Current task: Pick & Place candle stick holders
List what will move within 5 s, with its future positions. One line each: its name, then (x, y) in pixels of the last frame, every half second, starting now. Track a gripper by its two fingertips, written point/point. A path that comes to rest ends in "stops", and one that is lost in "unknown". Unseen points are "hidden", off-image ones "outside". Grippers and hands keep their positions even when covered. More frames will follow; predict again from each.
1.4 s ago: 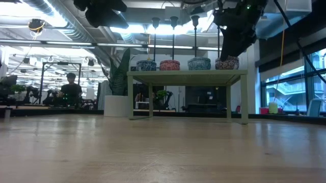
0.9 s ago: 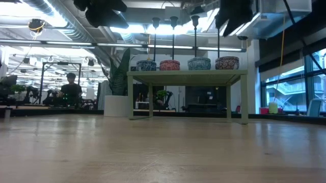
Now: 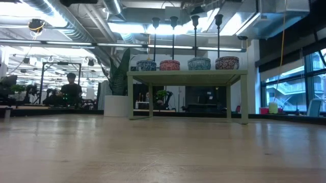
robot's left gripper: (99, 1)/outside (88, 29)/(83, 14) (90, 28)/(83, 19) (84, 5)/(82, 3) outside (86, 12)/(85, 11) (89, 19)/(88, 18) (92, 30)/(92, 29) (94, 38)/(94, 37) (94, 56)/(94, 55) (92, 61)/(92, 60)
robot's right gripper: outside/(239, 0) (257, 15)/(256, 16) (264, 26)/(264, 27) (264, 22)/(264, 22) (273, 7)/(272, 7) (286, 6)/(284, 7) (283, 10)/(282, 11) (270, 27)/(269, 27) (265, 35)/(264, 36) stops

